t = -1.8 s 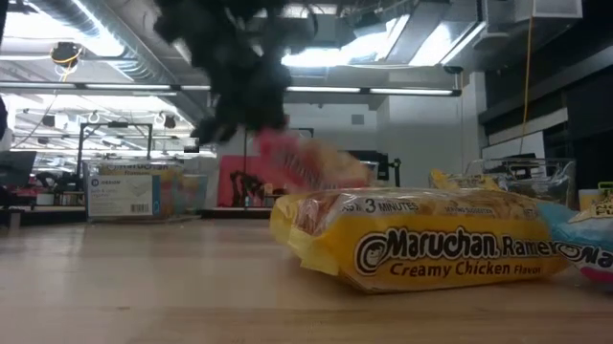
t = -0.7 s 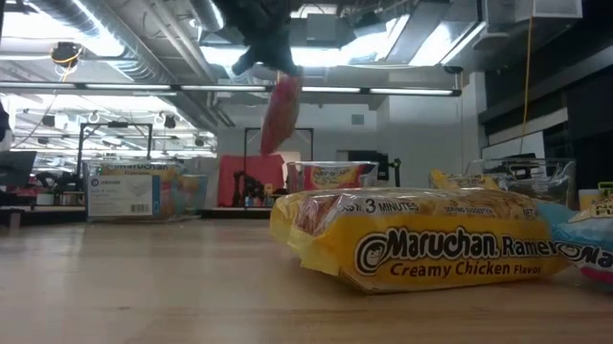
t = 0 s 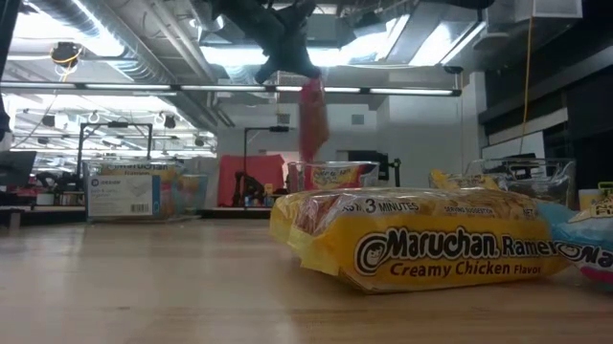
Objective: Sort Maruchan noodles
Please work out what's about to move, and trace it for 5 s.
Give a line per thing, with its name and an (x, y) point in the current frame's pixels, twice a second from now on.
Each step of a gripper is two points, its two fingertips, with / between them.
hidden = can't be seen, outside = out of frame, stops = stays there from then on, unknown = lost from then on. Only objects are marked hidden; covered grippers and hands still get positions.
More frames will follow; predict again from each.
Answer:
red ramen packet: (312, 122) (319, 129) (326, 125) (334, 120) (342, 121) (351, 151) (342, 177) (337, 183) stops
robot's left gripper: (317, 78)/(317, 78) (325, 90)/(325, 90) (333, 112)/(333, 112) (337, 81)/(337, 81) (338, 81)/(338, 81) (339, 120)/(339, 120) (326, 153)/(326, 153) (316, 159)/(317, 159) (301, 108)/(303, 105) (305, 136)/(306, 134) (310, 167)/(310, 167)

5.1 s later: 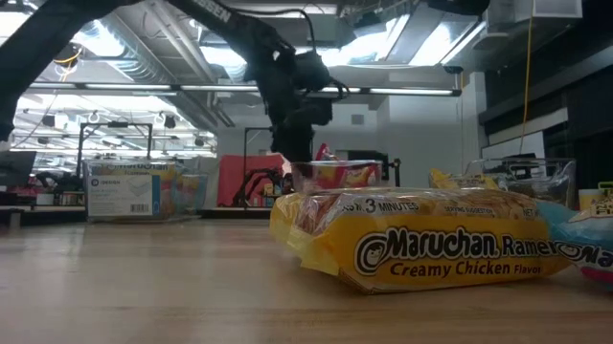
red ramen packet: (336, 183) (323, 188) (321, 190) (321, 190) (321, 190) (321, 190) (321, 190) (321, 190) (321, 190) (328, 178) (326, 178)
clear plastic bin: (336, 192) (322, 192) stops
robot's left gripper: (308, 175)/(308, 175) (329, 179)/(329, 179) (340, 122)/(340, 122) (282, 35)/(282, 35) outside (195, 0)/(195, 0) (216, 36)/(218, 32) (215, 37)/(217, 33) (215, 37)/(217, 33) (215, 37)/(217, 33) (213, 32)/(215, 28)
robot's right gripper: outside outside outside outside (341, 79)/(349, 90) (336, 106)/(342, 110) (318, 137)/(341, 151) (312, 160)/(335, 171) (323, 164)/(329, 167) (331, 147)/(331, 147) (347, 145)/(347, 145)

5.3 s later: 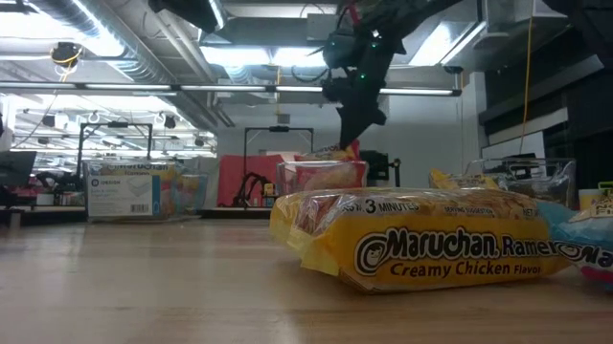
red ramen packet: (325, 179) (320, 188) (317, 191) stops
red ramen packet: hidden hidden hidden hidden hidden hidden hidden (312, 100) (318, 143) (321, 165) (327, 157)
robot's right gripper: (340, 147)/(340, 148) (333, 144)/(335, 145) (335, 139)/(342, 143) (383, 75)/(390, 84) (422, 160)/(428, 164) (428, 210)/(435, 214) (389, 140)/(389, 140) (320, 73)/(320, 73) (321, 123)/(321, 123) (321, 158)/(321, 158) (330, 130)/(330, 130)

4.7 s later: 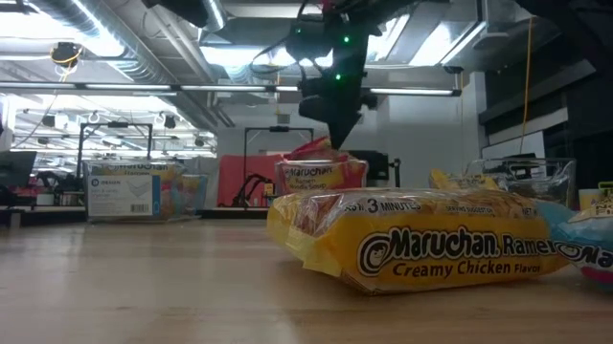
red ramen packet: (313, 192) (313, 192) (313, 192) (313, 192) (312, 193) (308, 193) (303, 193) stops
red ramen packet: (329, 191) (329, 191) (329, 191) (329, 191) (327, 191) (323, 191) (319, 191) stops
red ramen packet: (321, 165) (330, 158) (336, 171) (335, 175) (332, 180) (328, 183) (324, 184) stops
yellow ramen packet: (420, 241) (420, 241) (420, 241) (420, 241) (420, 241) (420, 241) (420, 241) (420, 241) (420, 241) (423, 235) (418, 211)
robot's left gripper: (204, 26)/(205, 21) (204, 26)/(204, 21) (204, 26)/(204, 21) (204, 26)/(204, 21) (204, 26)/(204, 21) (204, 26)/(205, 21) (204, 26)/(205, 22) (193, 53)/(194, 50) (201, 48)/(202, 43) stops
robot's right gripper: (333, 150)/(333, 150) (327, 127)/(327, 127) (330, 153)/(330, 153) (330, 176)/(330, 176) (314, 177)/(314, 177) (286, 149)/(298, 155) (359, 69)/(366, 84) (458, 57)/(456, 71) (395, 131)/(401, 143) (381, 197)/(391, 207) (379, 218)/(385, 224)

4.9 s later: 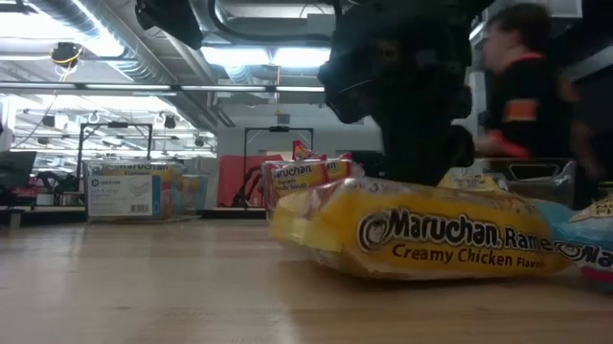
yellow ramen packet: (421, 229) (406, 137) (390, 45) (469, 86) (503, 137) (505, 168) (514, 178) (523, 183) stops
robot's right gripper: (392, 219)/(401, 227) (338, 173)/(338, 173) (377, 21)/(377, 21) (455, 54)/(455, 54) (489, 116)/(489, 116) (491, 143)/(491, 143) (524, 170)/(528, 169) (490, 159)/(509, 158) (483, 156)/(499, 156) (487, 180)/(501, 179) (488, 189)/(490, 189)

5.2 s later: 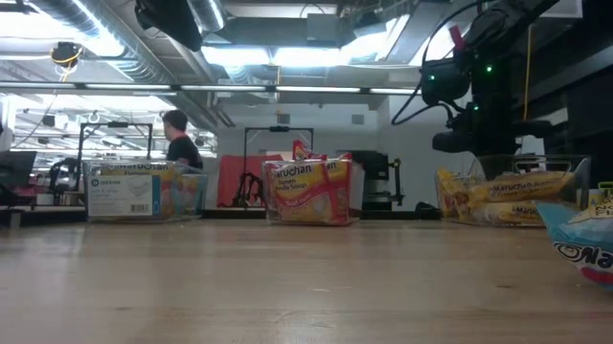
yellow ramen packet: (520, 186) (495, 160) (490, 159) (490, 170) (491, 185) (491, 188) (491, 188) (491, 188) (490, 188) stops
robot's right gripper: (488, 187)/(488, 187) (477, 145)/(477, 145) (476, 140)/(476, 140) (473, 166)/(473, 166) (462, 178)/(474, 176) (448, 164)/(465, 167) (487, 162)/(502, 163) (505, 188)/(523, 189) (495, 199)/(512, 199) (493, 214)/(510, 213) (508, 204)/(508, 204)

